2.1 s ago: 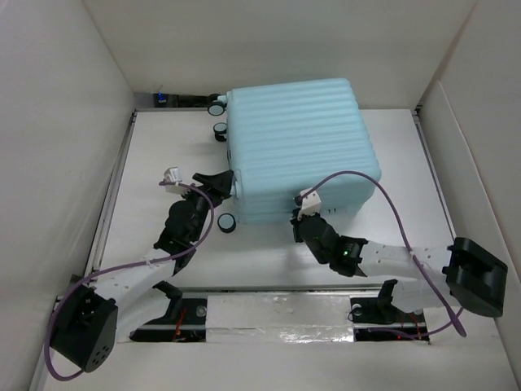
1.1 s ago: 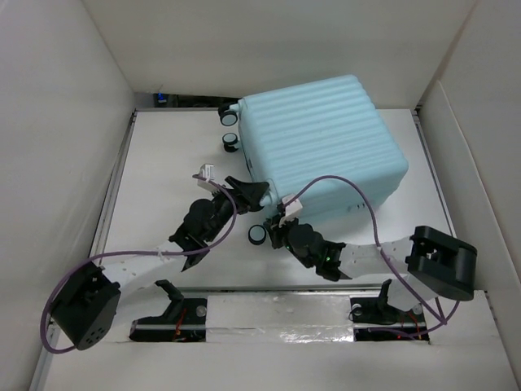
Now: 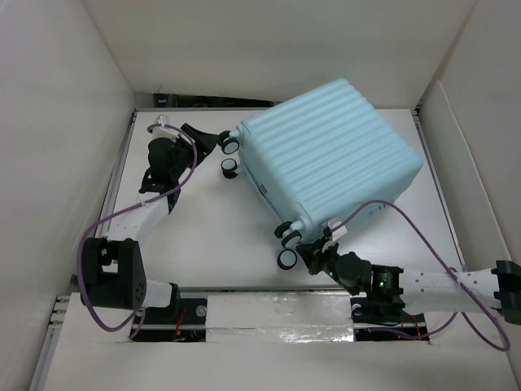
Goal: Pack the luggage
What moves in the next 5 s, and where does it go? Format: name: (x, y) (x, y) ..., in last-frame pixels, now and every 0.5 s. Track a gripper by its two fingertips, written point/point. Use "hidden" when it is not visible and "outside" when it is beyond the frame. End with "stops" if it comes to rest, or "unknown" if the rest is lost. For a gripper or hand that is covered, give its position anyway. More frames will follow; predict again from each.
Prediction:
light blue wheeled suitcase: (324, 162) (324, 162) (324, 162) (324, 162) (323, 161) (310, 152) (292, 141) (289, 142) (291, 141) (292, 143) (294, 138)
robot's left gripper: (205, 146)/(216, 136) (218, 136)/(234, 137) (228, 131)/(238, 134) (231, 135)/(241, 139) (231, 139)/(240, 141) (215, 168)/(225, 167) (262, 203)/(262, 203) (318, 205)/(329, 217) (335, 191)/(344, 200) (316, 201)/(328, 207) (329, 192)/(338, 195)
robot's right gripper: (295, 247)/(295, 247) (296, 247)/(296, 247) (296, 248)/(296, 248) (297, 248)/(297, 248) (303, 245)/(303, 245) (323, 225)/(323, 225) (320, 210)/(320, 210) (318, 210)/(318, 210) (328, 211)/(328, 211) (328, 211)/(328, 211) (328, 204)/(328, 204)

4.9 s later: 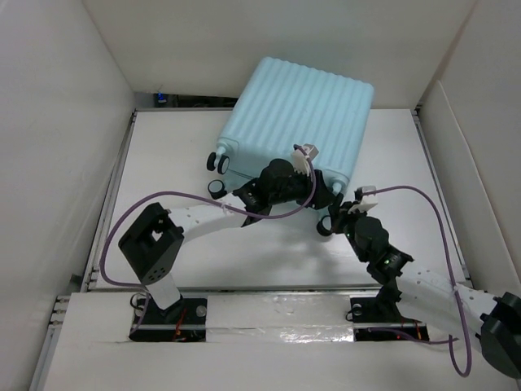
light blue wheeled suitcase: (293, 139) (292, 136) (290, 135) (291, 136) (292, 136) (292, 136) (292, 136) (292, 136) (292, 136) (295, 142) (289, 151)
robot's left gripper: (327, 195)/(336, 199) (294, 197)/(302, 199) (298, 223)/(306, 226) (314, 206)/(323, 209) (317, 201)/(324, 202) (261, 186)/(277, 186) (185, 158)/(208, 149) (203, 157)/(225, 159) (214, 157)/(225, 159) (229, 180)/(240, 182) (234, 199)/(244, 199)
robot's right gripper: (326, 207)/(326, 207) (312, 216)/(331, 212) (322, 223)/(338, 217) (326, 217)/(341, 212) (336, 214)/(337, 214) (320, 222)/(337, 216) (321, 222)/(337, 215) (315, 225)/(332, 217) (315, 225)/(331, 218) (321, 209)/(334, 206) (332, 208)/(336, 207)

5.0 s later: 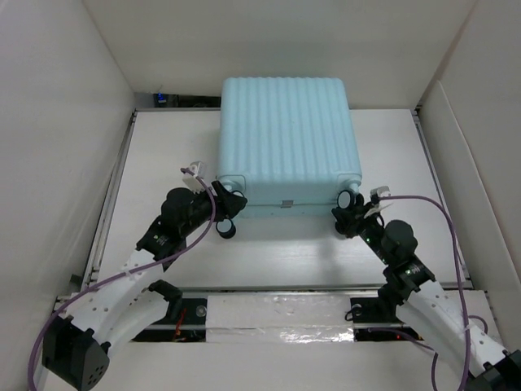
light blue wheeled suitcase: (289, 151) (291, 151) (292, 150) (292, 148) (291, 146) (289, 145) (294, 142) (295, 142) (294, 143) stops
robot's left gripper: (234, 199)/(244, 199) (239, 199)/(247, 197) (239, 195)/(247, 193) (240, 193)/(247, 191) (240, 191)/(247, 189) (240, 190)/(247, 187) (248, 187)/(254, 185) (251, 188)/(257, 185) (246, 189)/(253, 186) stops
robot's right gripper: (332, 208)/(336, 207) (334, 205)/(337, 205) (335, 224)/(340, 224) (340, 208)/(352, 210) (344, 199)/(349, 199) (346, 193)/(347, 193) (300, 205)/(300, 205) (276, 205)/(276, 205) (336, 197)/(343, 198) (346, 191)/(355, 193) (346, 189)/(360, 191)

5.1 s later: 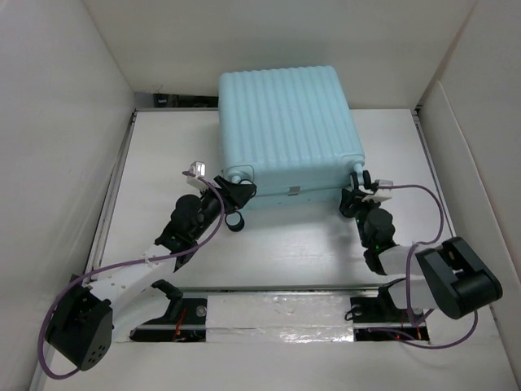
robot's left gripper: (245, 188)/(252, 185) (244, 187)/(252, 185) (244, 187)/(251, 185) (244, 187)/(251, 185) (246, 187)/(253, 185) (257, 188)/(263, 186) (255, 185)/(261, 181) (232, 183)/(242, 182) (232, 208)/(234, 208) (237, 202)/(242, 202) (239, 198)/(244, 198)
robot's right gripper: (345, 187)/(358, 188) (338, 186)/(349, 185) (343, 182)/(354, 181) (345, 182)/(347, 182) (325, 189)/(325, 189) (263, 206)/(263, 206) (230, 206)/(231, 206) (261, 248)/(265, 243) (279, 212)/(287, 206) (271, 212)/(286, 200) (253, 207)/(273, 189)

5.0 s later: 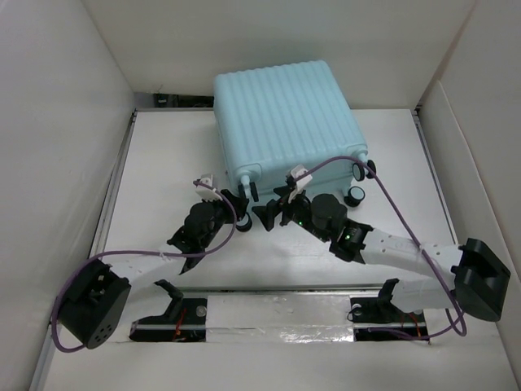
robot's left gripper: (239, 198)/(244, 198) (243, 198)/(244, 197) (238, 199)/(245, 199) (242, 200)/(245, 199) (242, 204)/(242, 204) (239, 201)/(245, 202) (242, 198)/(251, 199) (246, 199)/(252, 199) (256, 198)/(256, 198) (253, 201)/(253, 201) (227, 194)/(227, 194)
robot's right gripper: (253, 207)/(273, 189) (234, 199)/(258, 184) (237, 197)/(253, 189) (238, 198)/(254, 189) (244, 200)/(259, 192) (246, 201)/(261, 193) (246, 202)/(260, 194) (245, 202)/(260, 194) (246, 202)/(260, 194) (251, 204)/(265, 196) (270, 209)/(284, 201)

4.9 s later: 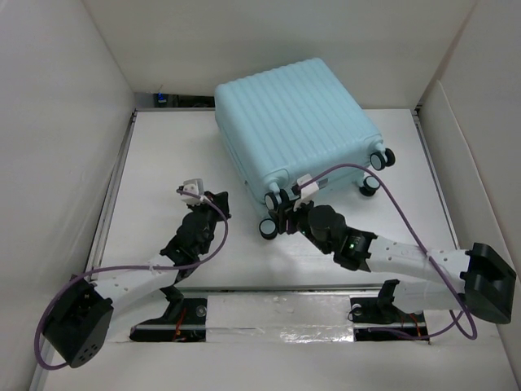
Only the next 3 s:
robot's left gripper: (224, 192)/(224, 192) (255, 209)/(261, 211) (268, 209)/(275, 211) (268, 208)/(268, 208) (242, 205)/(242, 205) (226, 188)/(226, 188) (211, 178)/(228, 175)
robot's right gripper: (270, 209)/(284, 201) (272, 209)/(286, 202) (268, 211)/(282, 203) (268, 211)/(282, 203) (282, 217)/(295, 209) (279, 220)/(292, 212) (249, 235)/(271, 213)

